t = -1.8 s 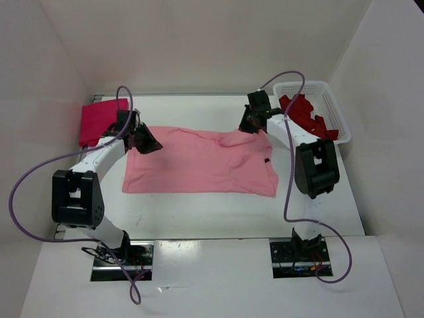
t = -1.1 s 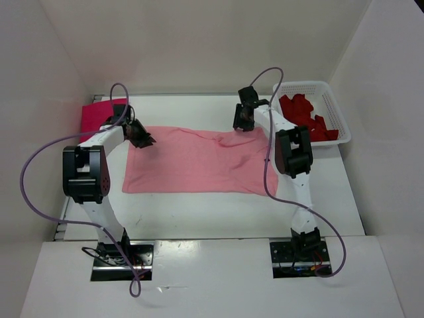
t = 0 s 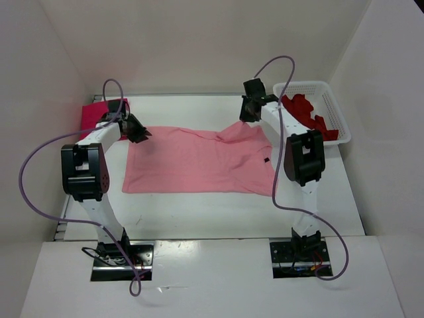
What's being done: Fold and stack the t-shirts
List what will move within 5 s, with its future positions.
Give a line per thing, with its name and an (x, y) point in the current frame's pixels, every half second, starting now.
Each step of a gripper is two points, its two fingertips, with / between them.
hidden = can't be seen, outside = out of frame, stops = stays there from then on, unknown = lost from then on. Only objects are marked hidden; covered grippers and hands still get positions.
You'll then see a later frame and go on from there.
pink t-shirt: (201, 160) (200, 161) (200, 161) (200, 161) (200, 162) (198, 165) (201, 171) stops
robot's left gripper: (148, 137)/(150, 135) (131, 127)/(135, 122) (130, 130)/(134, 126) (132, 130)/(135, 127) (134, 130)/(134, 130) (127, 126)/(127, 126) (126, 151)/(126, 151) (112, 156)/(116, 151) (144, 162)/(148, 159) (150, 165)/(154, 162) (151, 165)/(155, 162)
robot's right gripper: (244, 120)/(244, 120) (245, 131)/(245, 131) (243, 131)/(243, 131) (243, 132)/(243, 132) (247, 133)/(247, 133) (261, 147)/(261, 147) (270, 163)/(270, 163) (270, 173)/(271, 173) (241, 158)/(246, 159) (231, 155)/(237, 156) (231, 160)/(238, 161)

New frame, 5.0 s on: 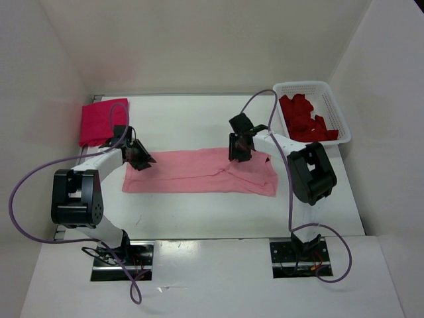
pink t-shirt: (201, 171) (201, 171) (201, 171) (201, 171) (199, 170) (198, 170) (198, 170) (197, 170) (197, 170) (195, 167) (183, 151)
robot's left gripper: (151, 165)/(155, 162) (152, 164)/(156, 161) (154, 163)/(157, 160) (159, 155)/(163, 152) (141, 159)/(143, 155) (171, 153)/(174, 150) (154, 158)/(157, 155) (148, 158)/(151, 154) (157, 152)/(160, 149) (165, 156)/(168, 153) (162, 157)/(168, 152)
robot's right gripper: (231, 160)/(238, 161) (234, 166)/(234, 166) (225, 184)/(231, 184) (260, 150)/(266, 152) (259, 150)/(266, 153) (256, 149)/(262, 152) (259, 155)/(259, 155) (263, 156)/(267, 158) (263, 145)/(264, 145) (239, 164)/(239, 164) (210, 120)/(214, 121)

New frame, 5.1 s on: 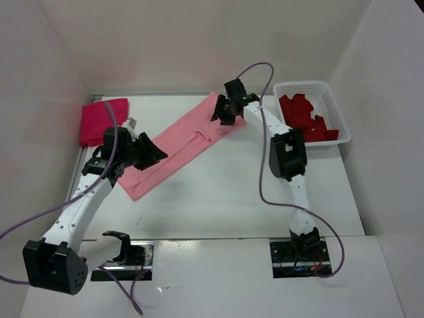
pink t-shirt: (180, 146) (179, 146) (179, 146) (188, 151) (210, 164) (213, 166) (213, 166) (214, 157) (215, 143) stops
robot's left gripper: (160, 159)/(166, 155) (154, 154)/(154, 154) (153, 156)/(153, 156) (159, 161)/(159, 161) (167, 196)/(184, 190) (174, 225)/(184, 222) (185, 231)/(185, 231) (190, 198)/(190, 198) (193, 148)/(193, 148) (189, 147)/(195, 144) (194, 177)/(199, 176)
robot's right gripper: (211, 121)/(219, 124) (177, 178)/(182, 179) (163, 178)/(165, 179) (201, 182)/(201, 182) (230, 200)/(238, 204) (227, 227)/(235, 231) (228, 230)/(228, 230) (234, 196)/(234, 196) (237, 151)/(237, 151) (235, 142)/(240, 145) (223, 165)/(223, 165)

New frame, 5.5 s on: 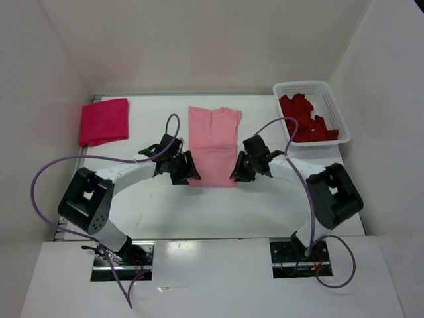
pink t-shirt: (214, 146) (214, 147) (212, 153) (211, 169) (210, 166) (209, 164) (210, 164) (202, 148) (149, 124) (103, 127) (101, 128)
robot's left gripper: (189, 183)/(200, 178) (189, 187)/(196, 184) (189, 189)/(189, 189) (182, 186)/(182, 186) (189, 150)/(189, 150) (166, 144)/(180, 136) (181, 161)/(192, 156) (198, 146)/(198, 146) (130, 98)/(130, 98) (116, 152)/(123, 134) (182, 157)/(188, 153)
robot's right gripper: (231, 178)/(234, 179) (233, 184)/(239, 187) (234, 193)/(234, 193) (236, 186)/(236, 186) (238, 148)/(238, 148) (239, 141)/(239, 141) (236, 162)/(239, 164) (236, 162)/(240, 165) (235, 163)/(240, 165) (236, 160)/(239, 162) (289, 109)/(292, 111)

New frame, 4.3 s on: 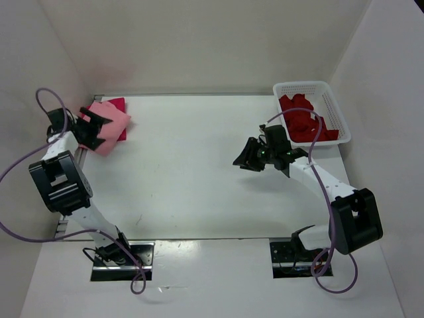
dark red t-shirt: (304, 122) (304, 122) (304, 122) (302, 121) (283, 125) (245, 138) (218, 157) (202, 185) (197, 194) (188, 163) (189, 120)
robot's left gripper: (105, 137)/(112, 121) (143, 134)/(148, 127) (194, 174)/(204, 169) (198, 178)/(208, 173) (203, 166)/(213, 162) (172, 146)/(180, 136) (144, 146)/(153, 135) (164, 177)/(179, 170) (181, 186)/(183, 186) (179, 148)/(179, 148) (141, 91)/(141, 91)
robot's right gripper: (234, 163)/(240, 166) (256, 129)/(256, 129) (299, 118)/(307, 123) (295, 126)/(301, 128) (308, 93)/(308, 93) (287, 26)/(287, 26) (228, 125)/(235, 129) (223, 178)/(230, 181) (219, 197)/(224, 198) (217, 162)/(217, 162) (260, 99)/(260, 99)

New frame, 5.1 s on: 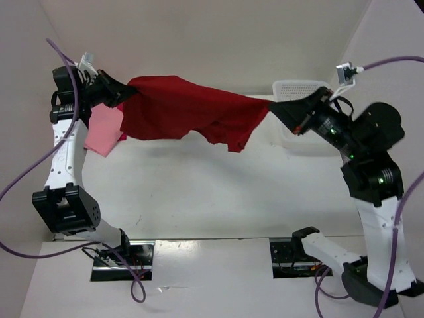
dark red t-shirt: (189, 111) (180, 150) (189, 151) (191, 152) (184, 154) (187, 161) (194, 151) (206, 136) (201, 161) stops
robot's left gripper: (137, 90)/(137, 90) (160, 112)/(162, 111) (152, 130)/(166, 121) (144, 159)/(158, 151) (144, 129)/(144, 129) (147, 127)/(147, 127) (164, 101)/(164, 101) (145, 116)/(145, 116) (153, 135)/(153, 135) (134, 147)/(141, 142) (141, 187)/(146, 181)
robot's right gripper: (266, 103)/(266, 103) (246, 160)/(246, 160) (254, 162)/(254, 162) (252, 162)/(252, 162) (253, 164)/(253, 164) (257, 165)/(257, 165) (256, 145)/(256, 145) (264, 147)/(264, 147) (260, 160)/(260, 160) stops

